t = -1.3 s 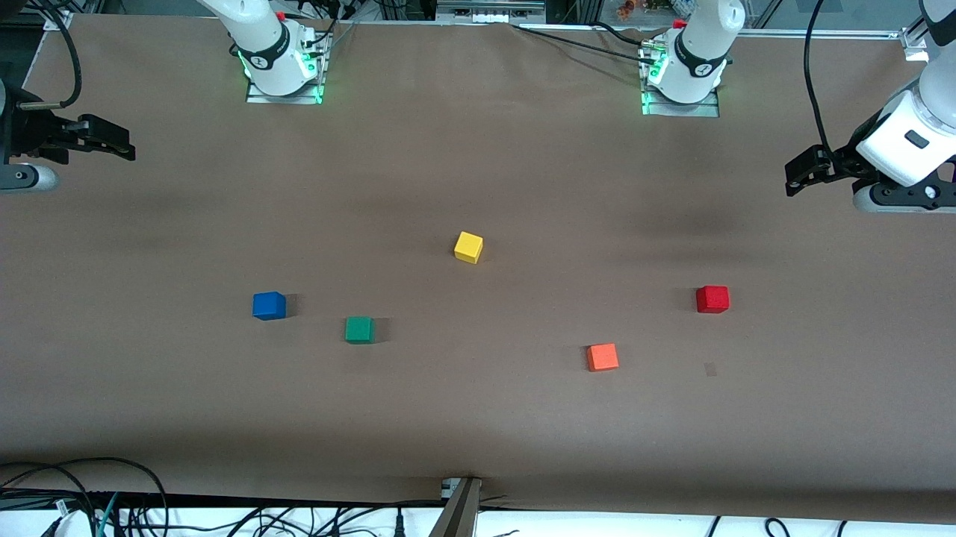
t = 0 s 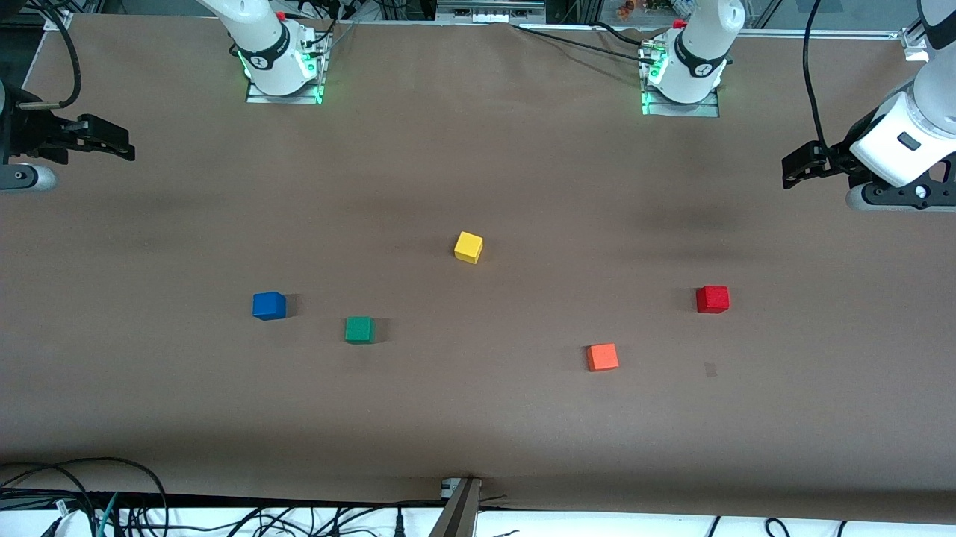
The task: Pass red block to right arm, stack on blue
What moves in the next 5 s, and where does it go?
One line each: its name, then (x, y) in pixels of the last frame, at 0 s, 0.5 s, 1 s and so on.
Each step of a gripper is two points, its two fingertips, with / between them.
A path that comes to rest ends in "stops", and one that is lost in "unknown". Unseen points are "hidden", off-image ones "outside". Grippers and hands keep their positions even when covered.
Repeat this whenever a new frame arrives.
red block: (713, 300) (713, 300) (713, 300) (713, 300) (713, 300) (713, 300) (713, 300) (713, 300) (723, 309) (704, 319) (668, 314)
robot's left gripper: (785, 182)/(846, 183) (785, 180)/(845, 181) (785, 182)/(844, 183) (774, 243)/(827, 243) (734, 289)/(780, 289) (705, 294)/(746, 295) (687, 300)/(726, 302) (693, 303)/(715, 304) (710, 310)/(733, 318) (688, 315)/(711, 327) (651, 306)/(669, 324)
robot's right gripper: (70, 158)/(130, 155) (69, 158)/(130, 155) (69, 158)/(130, 155) (69, 159)/(130, 155) (69, 159)/(130, 156) (69, 165)/(130, 162) (70, 168)/(131, 165) (77, 171)/(137, 168) (89, 182)/(148, 178) (117, 193)/(171, 188) (207, 212)/(243, 203)

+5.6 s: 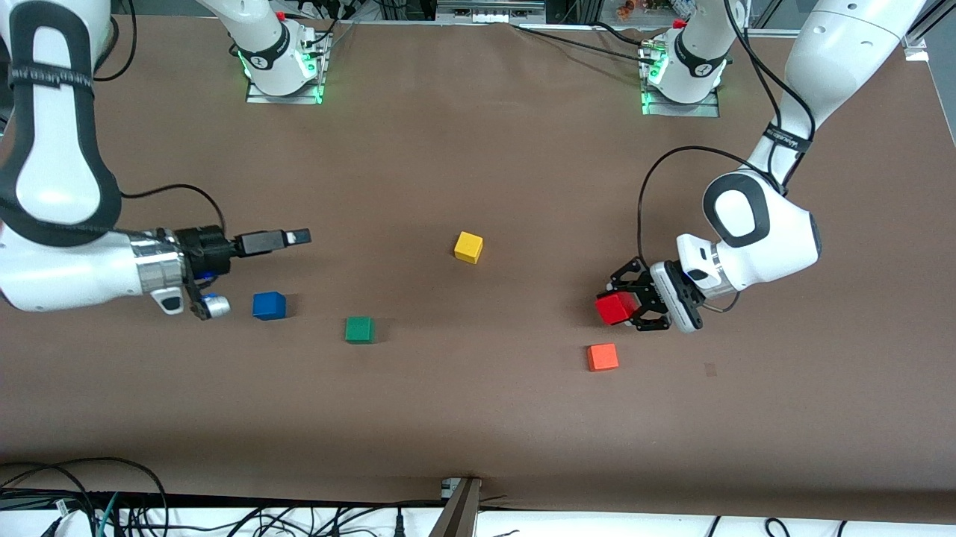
red block: (614, 307) (578, 298) (503, 276) (483, 270) (469, 265) (457, 256) (456, 255) (456, 255) (431, 261) (352, 286) (287, 301)
robot's left gripper: (599, 298)/(611, 322) (563, 287)/(570, 314) (488, 267)/(494, 297) (456, 255)/(462, 285) (455, 255)/(461, 286) (440, 246)/(446, 276) (439, 248)/(446, 278) (440, 245)/(449, 283) (454, 247)/(467, 298) (502, 267)/(515, 319) (583, 263)/(585, 315)
robot's right gripper: (291, 238)/(309, 234) (359, 265)/(365, 266) (414, 274)/(417, 275) (433, 276)/(436, 276) (443, 273)/(446, 273) (458, 269)/(462, 268) (462, 267)/(464, 267) (462, 267)/(464, 266) (439, 274)/(445, 271) (337, 299)/(355, 292) (254, 324)/(279, 317)

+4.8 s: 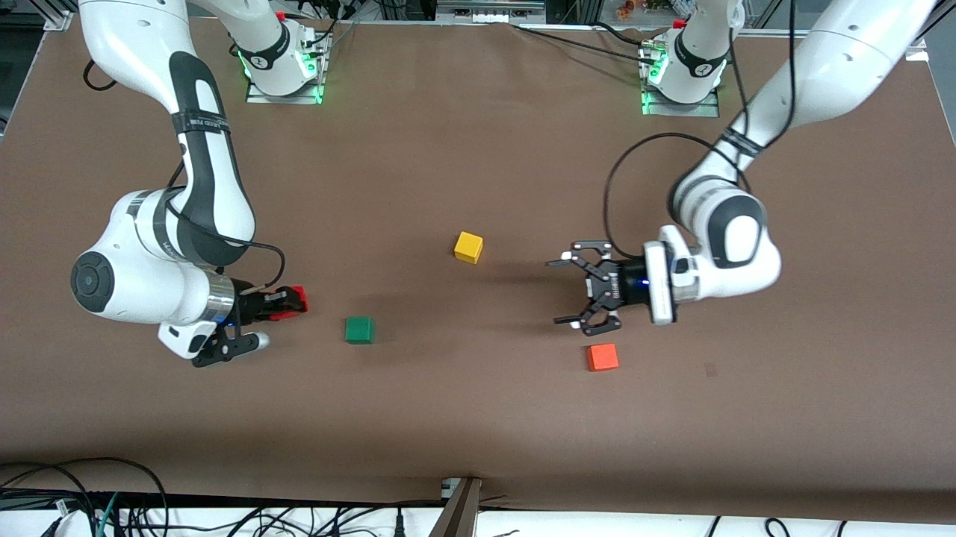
red block: (291, 301) (277, 301) (263, 300) stops
robot's left gripper: (549, 267)/(556, 320) (652, 250)/(647, 302) (708, 226)/(704, 274) (737, 212)/(749, 255) (762, 216)/(799, 250) (763, 187)/(822, 208) (809, 195)/(876, 206) (799, 176)/(863, 184) stops
robot's right gripper: (276, 316)/(300, 308) (240, 323)/(266, 317) (250, 313)/(275, 308) (243, 311)/(268, 307) (243, 311)/(268, 308) (246, 311)/(271, 307) (223, 309)/(266, 303) (203, 296)/(248, 289) (169, 275)/(216, 269) (137, 228)/(190, 225) (83, 163)/(147, 160)

